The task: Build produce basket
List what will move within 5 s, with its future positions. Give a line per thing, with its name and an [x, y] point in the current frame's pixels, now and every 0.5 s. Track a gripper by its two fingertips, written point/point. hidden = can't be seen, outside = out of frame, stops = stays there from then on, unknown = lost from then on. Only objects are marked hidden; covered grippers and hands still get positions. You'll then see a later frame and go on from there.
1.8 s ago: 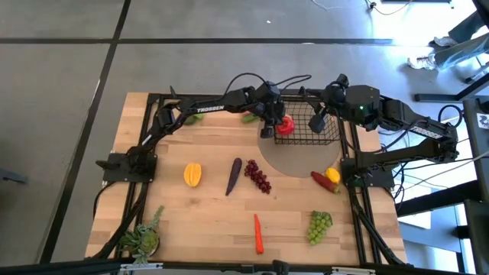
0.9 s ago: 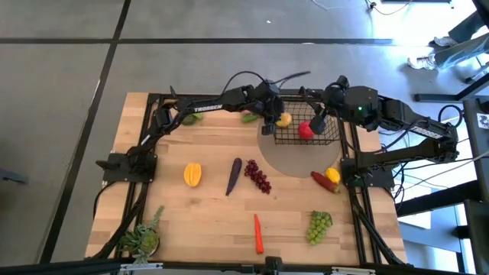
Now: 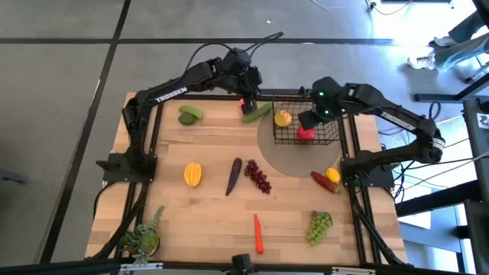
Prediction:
red pomegranate: [306, 132] [305, 131] [305, 131] [306, 126] [306, 122] [308, 120] stops
robot's left gripper: [261, 92]/[262, 95] [258, 90]/[259, 94] [258, 90]/[259, 93] [258, 90]/[259, 93] [258, 90]/[259, 93] [258, 90]/[259, 93] [258, 90]/[259, 93] [234, 100]/[235, 102] [208, 111]/[210, 113] [193, 134]/[196, 135] [193, 162]/[196, 163]
robot's right gripper: [304, 123]/[308, 121] [300, 133]/[305, 132] [300, 133]/[304, 132] [300, 128]/[304, 127] [302, 121]/[306, 119] [304, 114]/[309, 112] [316, 107]/[321, 107] [310, 112]/[314, 109] [305, 120]/[307, 115] stops

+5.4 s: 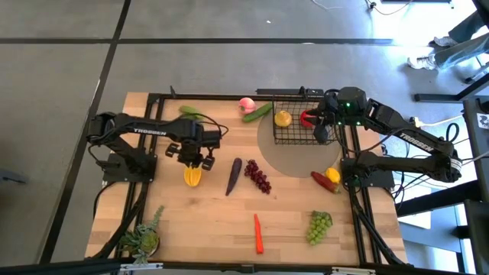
yellow starfruit: [193, 174] [193, 176] [193, 176] [206, 154] [229, 129] [252, 104] [261, 95] [261, 95] [261, 94] [263, 91] [265, 88]
robot's left gripper: [191, 167]/[194, 168] [193, 172]/[196, 172] [194, 173]/[194, 173] [209, 151]/[209, 151] [228, 112]/[228, 112] [251, 93]/[251, 93] [255, 95]/[255, 95] [255, 95]/[255, 95] [255, 96]/[255, 96] [255, 94]/[256, 96] [253, 90]/[255, 95]
robot's right gripper: [303, 119]/[305, 114] [303, 119]/[305, 114] [302, 117]/[304, 112] [302, 116]/[304, 111] [302, 114]/[304, 109] [291, 107]/[292, 102] [273, 103]/[274, 98] [268, 101]/[269, 96] [267, 98]/[267, 97] [267, 96]/[267, 96] [268, 94]/[268, 94]

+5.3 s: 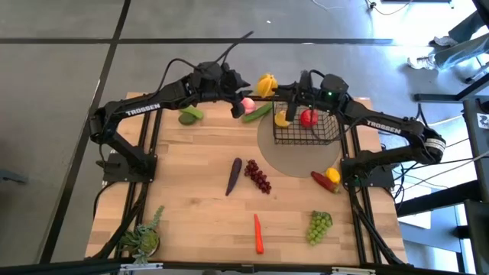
yellow starfruit: [266, 86] [281, 94] [295, 101] [300, 110] [299, 115] stops
robot's left gripper: [250, 84]/[252, 90] [248, 82]/[251, 87] [248, 82]/[251, 87] [248, 82]/[251, 87] [248, 82]/[251, 87] [248, 82]/[251, 87] [247, 84]/[250, 89] [240, 92]/[242, 96] [225, 109]/[229, 111] [199, 118]/[203, 121] [187, 113]/[190, 116]
robot's right gripper: [273, 88]/[273, 88] [299, 88]/[299, 88] [304, 104]/[304, 104] [303, 112]/[304, 112] [301, 118]/[301, 118] [301, 118]/[303, 117] [297, 113]/[302, 112] [296, 106]/[301, 103] [293, 109]/[296, 103] [297, 115]/[298, 109] [289, 124]/[288, 118]

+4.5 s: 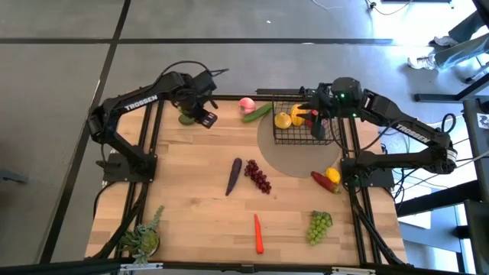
robot's left gripper: [199, 118]/[203, 121] [187, 113]/[190, 116] [181, 118]/[183, 121] [185, 117]/[187, 120] [185, 117]/[187, 120] [184, 113]/[187, 118] [189, 115]/[193, 122] [187, 114]/[191, 122] [188, 117]/[191, 125] [193, 121]/[196, 128] [188, 122]/[190, 129]
robot's right gripper: [297, 115]/[298, 109] [289, 124]/[288, 118] [268, 118]/[268, 113] stops

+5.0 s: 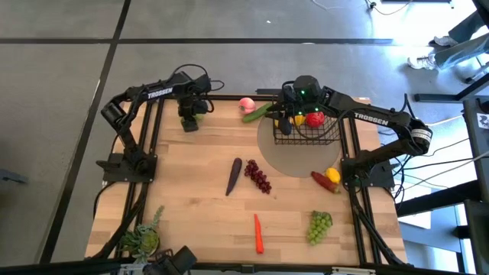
dark green avocado: [188, 123] [187, 124] [188, 123] [190, 121] [190, 121] [189, 124] [189, 125] [189, 125] [189, 125] [192, 125] [204, 122]
robot's left gripper: [188, 122]/[190, 129] [188, 120]/[185, 131] [189, 120]/[185, 131] [192, 115]/[188, 125] [194, 116]/[189, 127] [194, 118]/[190, 129] [194, 120]/[190, 131] [191, 123]/[189, 134] [192, 122]/[190, 133] [193, 126]/[194, 133] [204, 124]/[205, 131]

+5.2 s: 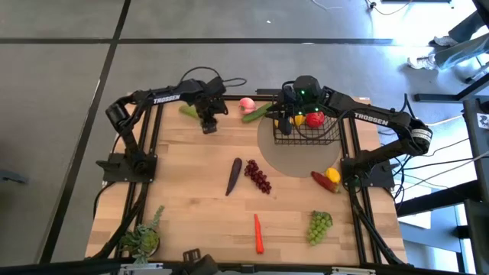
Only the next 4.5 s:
dark green avocado: [209, 121] [228, 112] [239, 113] [267, 108] [283, 118] [284, 122] stops
robot's left gripper: [213, 119]/[214, 126] [231, 108]/[233, 115] [243, 110]/[244, 117] [273, 101]/[273, 109] [290, 116]/[290, 122] [288, 119]/[288, 125] stops
robot's right gripper: [266, 115]/[267, 110] [266, 115]/[267, 110] [269, 117]/[270, 112] [295, 110]/[298, 106] [303, 112]/[306, 107] [300, 118]/[303, 114] [290, 120]/[293, 115] [290, 120]/[293, 115] [290, 123]/[292, 117] [291, 125]/[291, 119]

